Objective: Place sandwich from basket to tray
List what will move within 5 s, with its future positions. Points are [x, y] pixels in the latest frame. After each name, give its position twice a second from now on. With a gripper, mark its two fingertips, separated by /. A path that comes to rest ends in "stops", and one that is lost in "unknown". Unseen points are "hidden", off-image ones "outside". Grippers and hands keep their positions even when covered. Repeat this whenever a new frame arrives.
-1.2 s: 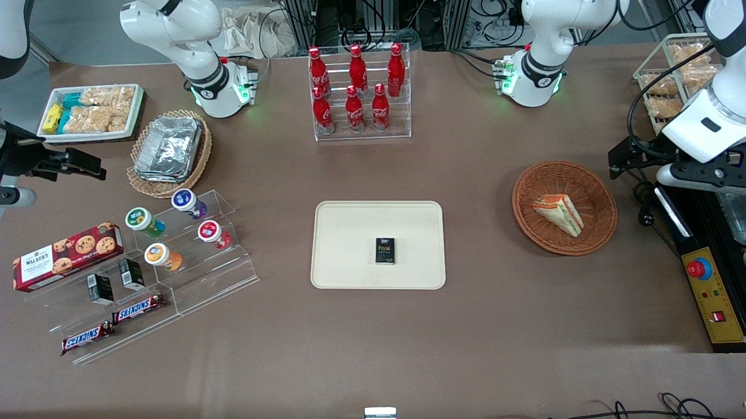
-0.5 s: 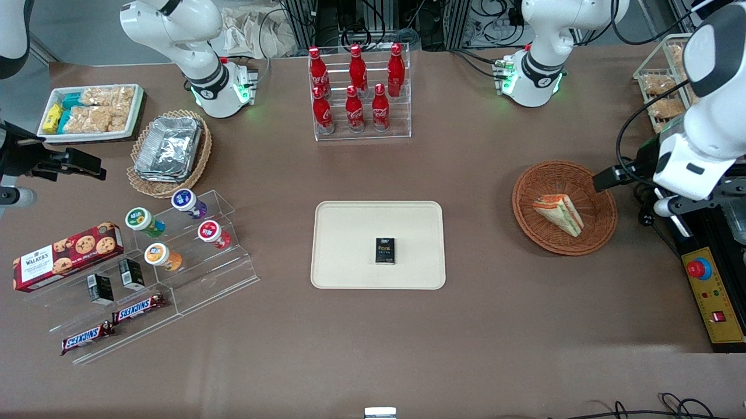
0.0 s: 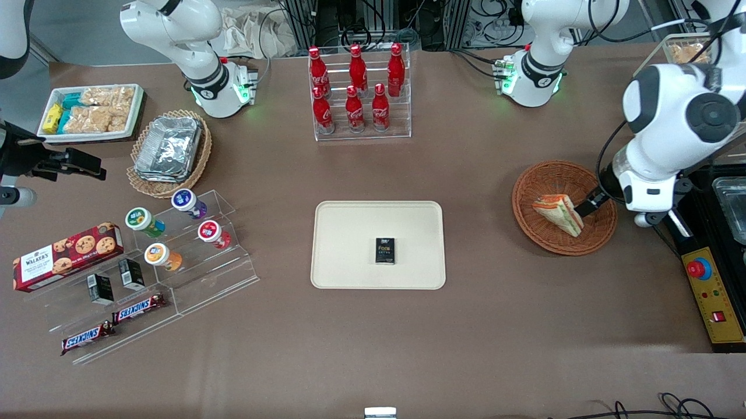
wrapped triangular sandwich: [559, 213] [559, 213] [559, 213] [559, 214] [561, 215] [591, 201] [537, 215] [487, 227] [464, 235] [440, 243] [427, 248]
gripper: [580, 211]/[604, 187] [563, 220]/[579, 195] [556, 226]/[570, 202] [553, 221]/[561, 207] [557, 217]/[561, 212] [588, 201]/[593, 196] [571, 185]/[580, 182] [470, 211]/[478, 211] [427, 231]/[435, 231] [422, 236]/[429, 236] [416, 240]/[437, 241]

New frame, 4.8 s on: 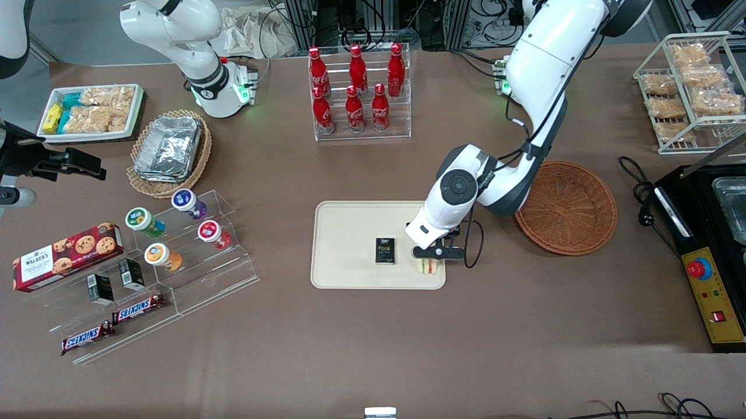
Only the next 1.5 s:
gripper: [419, 239]/[432, 239] [418, 241]/[451, 242] [491, 227]/[532, 223] [601, 202]/[648, 206]

